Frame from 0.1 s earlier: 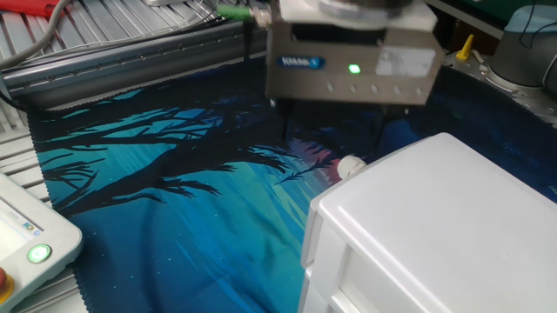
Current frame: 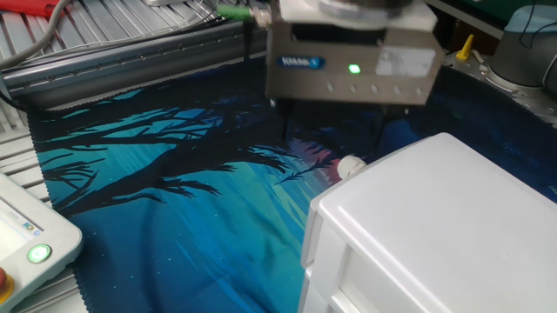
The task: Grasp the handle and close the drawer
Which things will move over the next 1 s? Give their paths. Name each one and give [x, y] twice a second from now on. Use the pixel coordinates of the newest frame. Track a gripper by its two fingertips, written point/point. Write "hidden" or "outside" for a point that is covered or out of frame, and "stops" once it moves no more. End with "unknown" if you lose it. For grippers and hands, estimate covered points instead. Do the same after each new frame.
robot gripper: [284, 142]/[375, 150] [273, 101]/[359, 113] [254, 63]/[332, 85]

